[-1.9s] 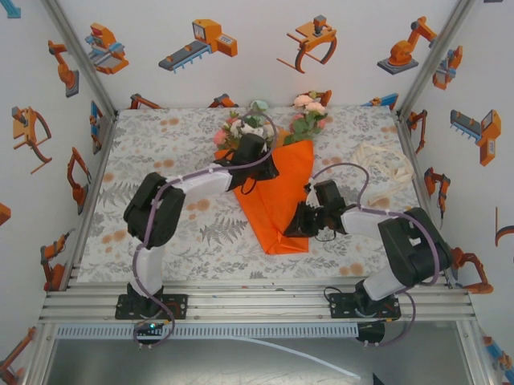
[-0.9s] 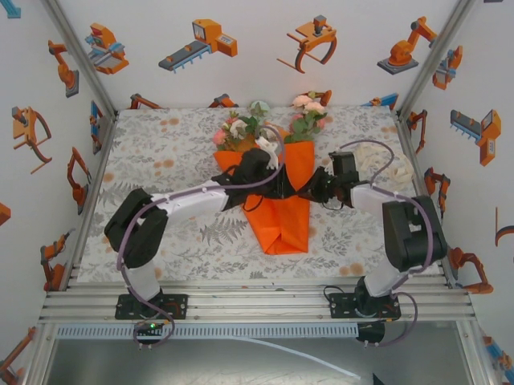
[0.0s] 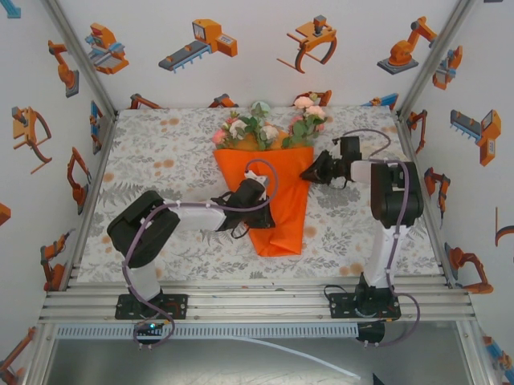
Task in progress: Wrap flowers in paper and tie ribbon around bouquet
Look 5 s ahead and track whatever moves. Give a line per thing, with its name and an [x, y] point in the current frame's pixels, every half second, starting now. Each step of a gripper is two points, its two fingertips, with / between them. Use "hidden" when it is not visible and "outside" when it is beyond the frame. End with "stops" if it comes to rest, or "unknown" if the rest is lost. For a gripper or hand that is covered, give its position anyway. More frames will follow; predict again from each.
cream ribbon: [384, 168] [384, 168] [384, 168] [384, 168] [384, 168] [384, 168] [384, 168] [384, 168] [368, 165] [338, 168] [320, 175]
robot's left gripper: [271, 212]/[274, 212] [269, 207]/[274, 208] [293, 216]/[298, 217] [280, 223]/[282, 223] [275, 222]/[283, 224] [277, 201]/[290, 204] [253, 188]/[269, 192] [240, 188]/[256, 192] [241, 180]/[259, 187] [264, 146]/[286, 165] [255, 142]/[255, 142]
robot's right gripper: [307, 166]/[309, 169] [315, 146]/[318, 149] [302, 193]/[304, 194] [301, 182]/[304, 184] [316, 141]/[319, 144] [328, 147]/[334, 151] [368, 141]/[378, 149] [370, 156]/[370, 156] [319, 102]/[319, 102] [300, 99]/[300, 99] [306, 121]/[329, 126]

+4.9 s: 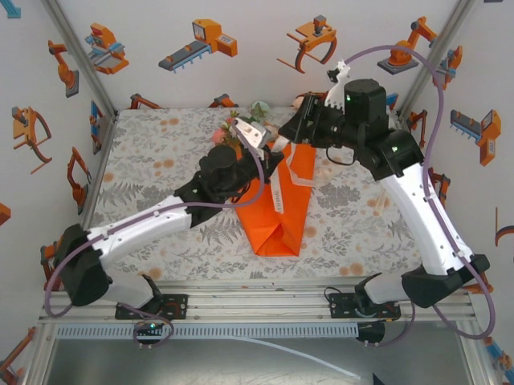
cream ribbon: [325, 172] [301, 183] [278, 194] [254, 205] [267, 233] [263, 246] [265, 252] stops
robot's left gripper: [280, 142]/[280, 142] [146, 154]/[146, 154] [92, 179]/[92, 179] [94, 192]/[94, 192] [69, 210]/[69, 210] [62, 206]/[62, 206] [116, 192]/[118, 191] [133, 182]/[151, 169] [197, 185]/[216, 173] [204, 206]/[220, 192] [230, 206]/[237, 199]
robot's right gripper: [288, 113]/[305, 117] [357, 151]/[381, 165] [372, 163]/[395, 174] [389, 176]/[389, 176] [453, 178]/[453, 178] [439, 192]/[439, 192] [407, 178]/[413, 193] [342, 168]/[351, 178] [302, 194]/[315, 200] [302, 202]/[315, 209] [293, 206]/[301, 210]

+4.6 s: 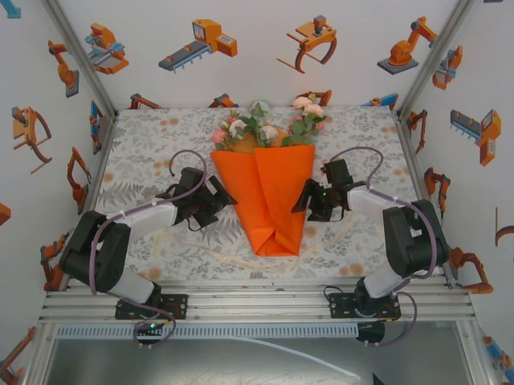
orange wrapping paper: [268, 188] [266, 194] [264, 200] [262, 205] stops
pink and white flower bunch: [252, 162] [250, 168] [247, 175] [245, 180] stops
cream ribbon: [266, 253] [266, 253] [266, 253] [266, 253] [266, 253] [266, 253] [266, 253] [265, 250] [263, 245] [262, 237] [259, 216]
robot's left gripper: [211, 207]/[226, 193] [232, 205]/[236, 200] [232, 205]/[232, 205] [223, 220]/[227, 217] [208, 221]/[222, 210] [171, 219]/[186, 205] [135, 224]/[149, 208] [134, 222]/[147, 206] [139, 197]/[150, 187] [137, 166]/[137, 166] [122, 144]/[122, 144]
robot's right gripper: [298, 200]/[310, 207] [293, 206]/[298, 210] [291, 211]/[292, 211] [294, 227]/[299, 230] [298, 222]/[310, 229] [322, 207]/[337, 215] [357, 204]/[372, 217] [366, 189]/[366, 189] [368, 170]/[368, 170] [374, 164]/[374, 164] [372, 162]/[372, 162]

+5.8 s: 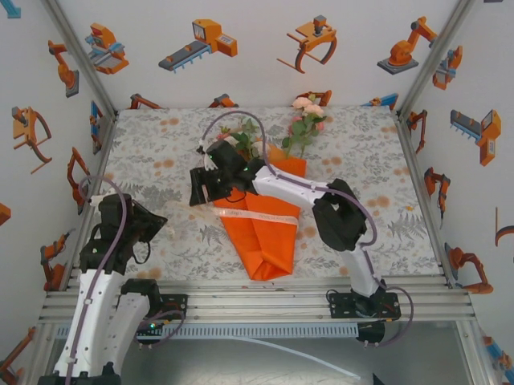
cream ribbon: [238, 217] [239, 222] [249, 220] [251, 214] [251, 212] [256, 209] [257, 209] stops
robot's left gripper: [150, 211]/[150, 211] [162, 204]/[162, 204] [223, 172]/[223, 172] [255, 157]/[255, 157] [258, 160]/[258, 160] [239, 154]/[252, 151] [267, 196]/[277, 208] [272, 208]/[280, 219] [278, 212]/[278, 212] [280, 200]/[280, 200] [287, 191]/[287, 191]
robot's right gripper: [190, 189]/[205, 186] [207, 168]/[222, 166] [290, 147]/[305, 150] [302, 169]/[317, 171] [259, 182]/[268, 182] [281, 170]/[281, 170] [292, 171]/[292, 171] [292, 173]/[292, 173] [289, 175]/[289, 175] [283, 199]/[289, 201] [299, 199]/[306, 200]

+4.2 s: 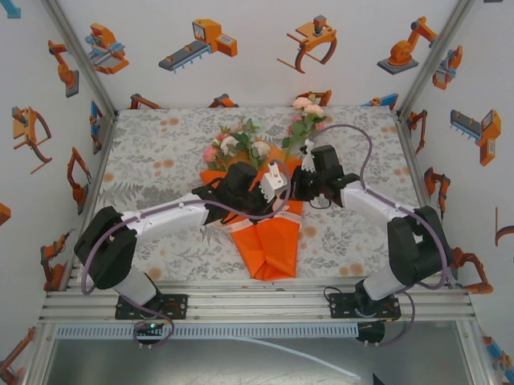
robot's left gripper: [280, 206]/[280, 206] [282, 194]/[282, 194] [291, 187]/[291, 187] [290, 185]/[290, 185] [290, 185]/[290, 185] [286, 186]/[286, 186] [279, 186]/[283, 188] [200, 172]/[204, 171] [189, 203]/[196, 198] [200, 205]/[206, 199] [210, 203]/[212, 200]
robot's right gripper: [284, 184]/[284, 184] [289, 193]/[297, 194] [296, 208]/[304, 211] [297, 202]/[309, 211] [299, 204]/[303, 206] [301, 210]/[301, 210] [336, 211]/[336, 211] [332, 210]/[332, 210] [327, 210]/[327, 210] [327, 206]/[327, 206] [327, 206]/[327, 206]

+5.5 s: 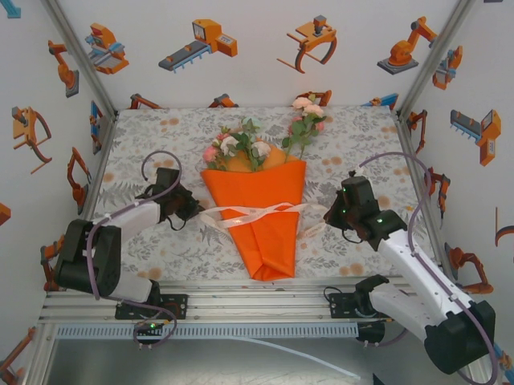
cream ribbon: [263, 215] [260, 221] stops
robot's left gripper: [193, 201]/[193, 201] [192, 194]/[193, 194] [217, 213]/[222, 210] [198, 189]/[205, 187] [207, 205]/[218, 203] [214, 204]/[226, 204] [214, 204]/[215, 204] [175, 184]/[175, 184] [186, 204]/[196, 199] [189, 204]/[201, 199] [188, 205]/[196, 202]
robot's right gripper: [331, 205]/[331, 205] [331, 206]/[331, 206] [330, 207]/[330, 207] [329, 205]/[329, 205] [329, 205]/[329, 205] [329, 205]/[329, 205] [329, 205]/[329, 205] [345, 199]/[345, 199] [338, 198]/[338, 198] stops

